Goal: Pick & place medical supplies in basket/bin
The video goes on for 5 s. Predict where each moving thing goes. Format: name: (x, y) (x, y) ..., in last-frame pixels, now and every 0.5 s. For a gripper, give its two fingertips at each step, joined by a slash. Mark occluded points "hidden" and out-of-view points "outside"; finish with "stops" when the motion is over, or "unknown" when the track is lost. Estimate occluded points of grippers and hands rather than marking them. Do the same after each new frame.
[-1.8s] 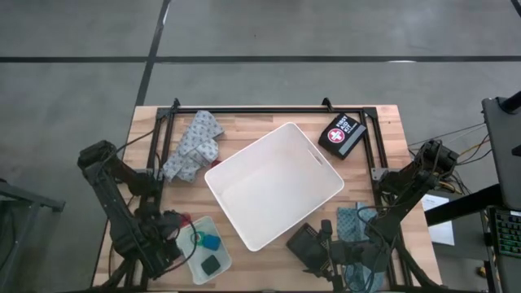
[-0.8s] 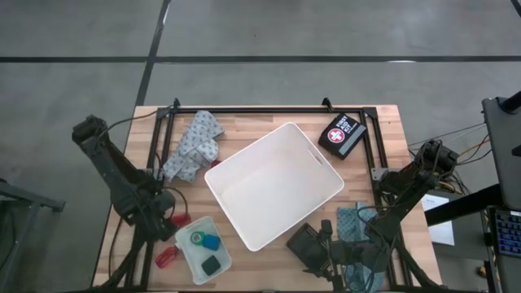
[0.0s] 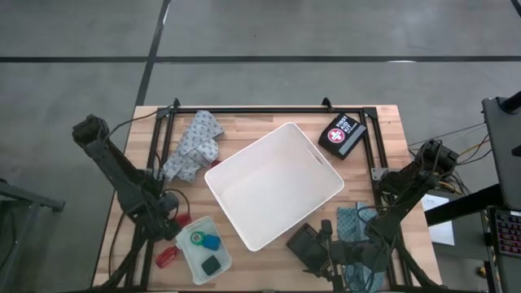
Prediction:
red bottle with white cap: (178, 221) (178, 221) (178, 220) (178, 217) (180, 216) (186, 214) (196, 220) (209, 238) (223, 255) (234, 265) (245, 269)
robot's left gripper: (164, 215)/(173, 226) (164, 218)/(173, 228) (166, 220)/(171, 226) (167, 220)/(171, 225) (167, 220)/(172, 225) (176, 212)/(180, 217) (194, 223)/(196, 230) (210, 245)/(211, 254) (225, 255)/(225, 265) (237, 265)/(236, 275) (244, 264)/(244, 273)

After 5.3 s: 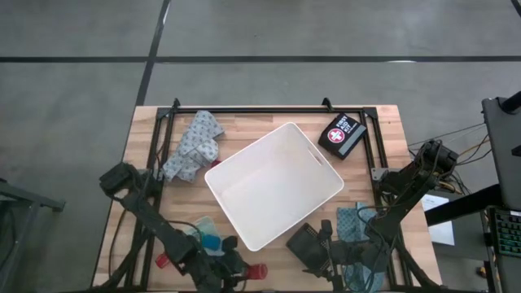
red bottle with white cap: (252, 272) (261, 279) (269, 277) (259, 277) (258, 275) (261, 276) (265, 278) (270, 278) (276, 277) (271, 276) (266, 275)
robot's left gripper: (251, 269)/(251, 278) (258, 274)/(258, 283) (266, 273)/(267, 282) (253, 273)/(254, 282) (249, 271)/(251, 280) (253, 273)/(254, 282) (259, 272)/(261, 280) (269, 278)/(271, 287) (280, 274)/(283, 283) (261, 272)/(263, 280) (258, 274)/(260, 283)

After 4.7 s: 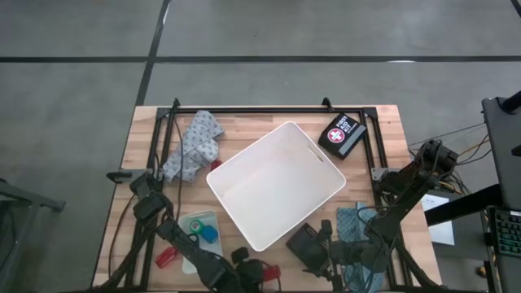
robot's left gripper: (260, 272)/(262, 280) (258, 273)/(260, 282) (259, 269)/(263, 282) (257, 263)/(261, 277) (246, 251)/(250, 265) (236, 240)/(240, 255) (240, 241)/(242, 258) (242, 245)/(240, 264) (228, 235)/(225, 252) stops

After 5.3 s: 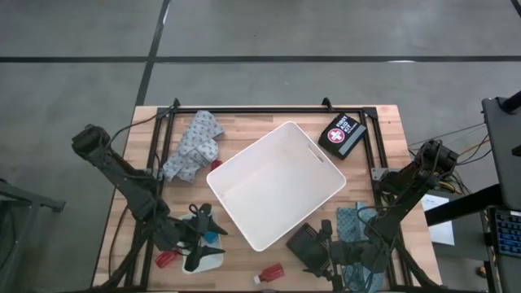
robot's right gripper: (302, 269)/(299, 246) (302, 271)/(298, 246) (300, 278)/(295, 253) (285, 291)/(282, 268) (278, 285)/(278, 263) (276, 282)/(277, 261) (277, 283)/(278, 262) (277, 282)/(278, 262) (277, 280)/(278, 264) stops

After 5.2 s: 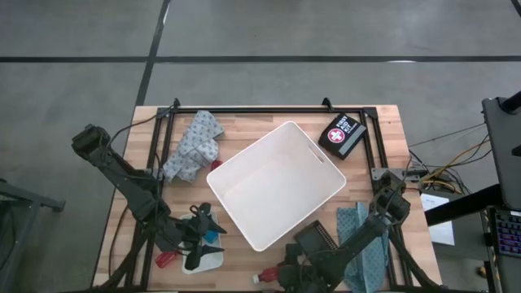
red bottle with white cap: (269, 275) (269, 275) (273, 273) (293, 265) (315, 253) (318, 246) (317, 244) (317, 245) (316, 248) stops
robot's right gripper: (277, 277)/(277, 266) (277, 277)/(277, 267) (278, 276)/(278, 266) (300, 269)/(302, 259) (326, 260)/(332, 251) (325, 254)/(331, 247) (323, 255)/(330, 248) (321, 256)/(330, 248) (320, 255)/(329, 245) (310, 262)/(316, 246) (292, 277)/(293, 257)

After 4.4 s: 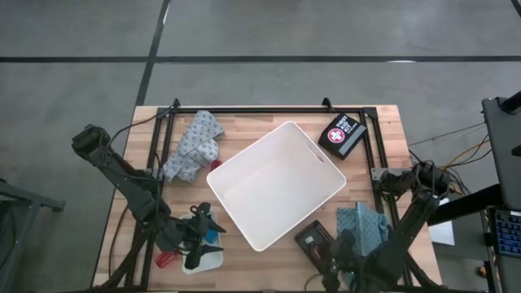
robot's left gripper: (226, 232)/(224, 250) (226, 233)/(224, 250) (226, 233)/(224, 250) (226, 233)/(224, 250) (226, 233)/(224, 250) (228, 229)/(226, 246) (220, 232)/(219, 248) (189, 246)/(192, 261) (165, 250)/(171, 263) (166, 250)/(173, 262) (168, 246)/(175, 257)
robot's right gripper: (312, 260)/(318, 246) (296, 278)/(297, 258) (288, 278)/(288, 257) stops

